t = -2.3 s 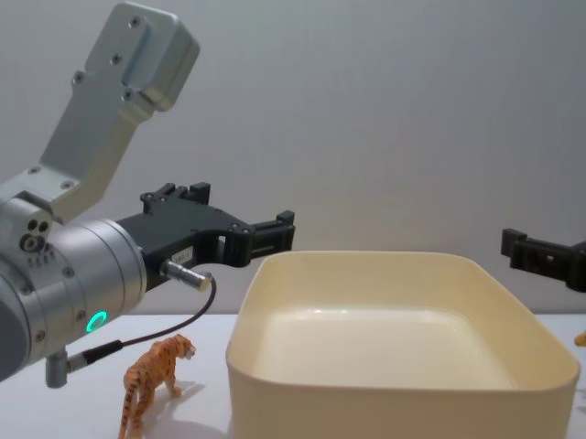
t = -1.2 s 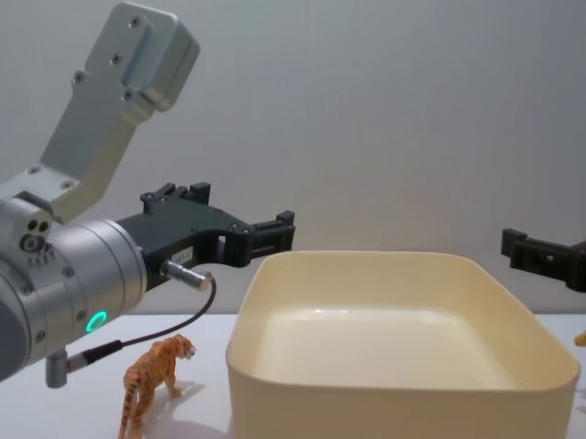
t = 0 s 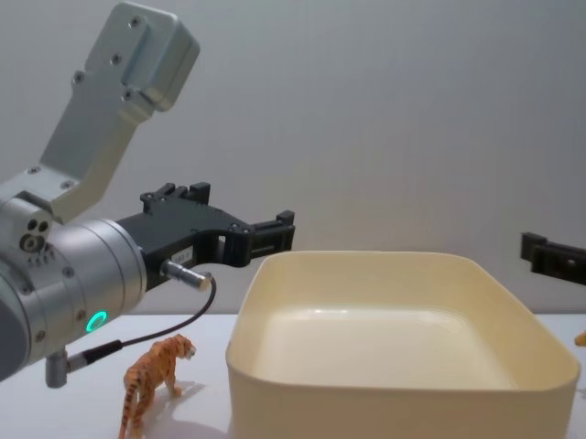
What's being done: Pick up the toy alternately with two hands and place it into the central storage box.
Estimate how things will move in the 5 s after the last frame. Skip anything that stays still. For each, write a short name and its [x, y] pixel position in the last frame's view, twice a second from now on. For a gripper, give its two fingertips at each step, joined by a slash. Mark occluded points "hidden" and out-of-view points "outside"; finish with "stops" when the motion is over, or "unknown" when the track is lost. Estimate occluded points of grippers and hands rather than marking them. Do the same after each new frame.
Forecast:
black toy panther: hidden hidden hidden hidden hidden hidden hidden hidden hidden [565, 187] [474, 304]
robot's right gripper: [530, 219]/outside outside outside outside outside outside outside outside outside [548, 175]/[568, 169] [410, 172]/[443, 164]

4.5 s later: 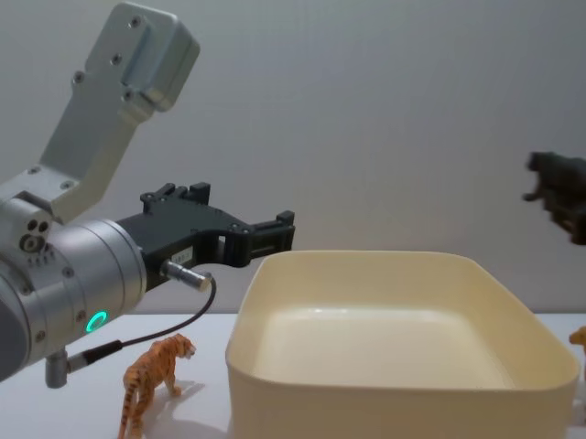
black toy panther: [565, 187] [474, 304] [438, 351] stops
yellow toy lioness: [582, 344] [582, 344] [582, 344] [582, 344] [582, 344] [582, 344] [582, 344] [582, 344] [582, 345] [583, 341] [584, 302]
robot's right gripper: [548, 175]/[568, 169] [410, 172]/[443, 164] [382, 170]/[442, 156] [504, 167]/[573, 151] outside outside outside [580, 349]/outside [560, 359]/outside [567, 358]/outside outside

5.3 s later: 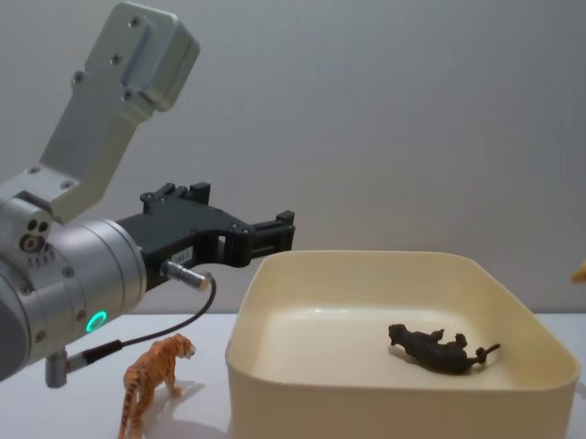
yellow toy lioness: [584, 279] [575, 229] [474, 249] [453, 316] [436, 370] stops
robot's left gripper: [202, 198]/[280, 226] [202, 198]/[280, 226] [202, 198]/[280, 226] [202, 198]/[280, 226] [202, 198]/[280, 226] [202, 198]/[280, 226] [156, 222]/[238, 247] [111, 288]/[194, 310] [91, 338]/[172, 359] [96, 349]/[173, 367] [105, 365]/[178, 382]
robot's right gripper: outside [565, 214]/outside [452, 191]/[479, 185] [399, 186]/[451, 175] [462, 178]/[523, 168] [503, 169]/[566, 160] [516, 166]/[580, 158] [520, 165]/[584, 157] stops

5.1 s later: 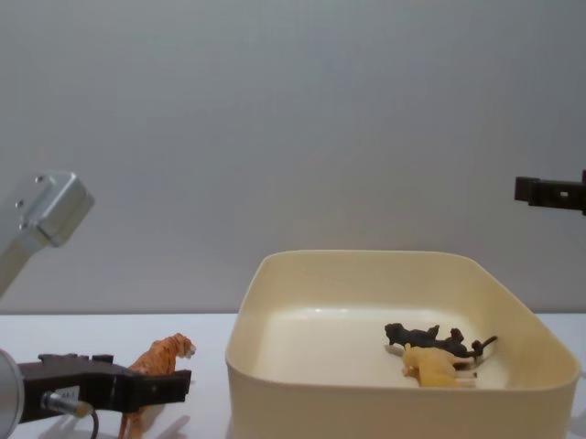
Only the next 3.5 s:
orange striped toy tiger: [155, 373] [154, 372] [156, 361] [182, 317] [210, 260] [258, 223] [299, 266] [296, 364]
robot's left gripper: [104, 371]/[177, 387] [115, 386]/[164, 397] [129, 388]/[150, 393] [163, 337]/[183, 343] [180, 279]/[200, 285] [232, 234]/[251, 241] [296, 236]/[318, 245] [307, 234]/[356, 256]

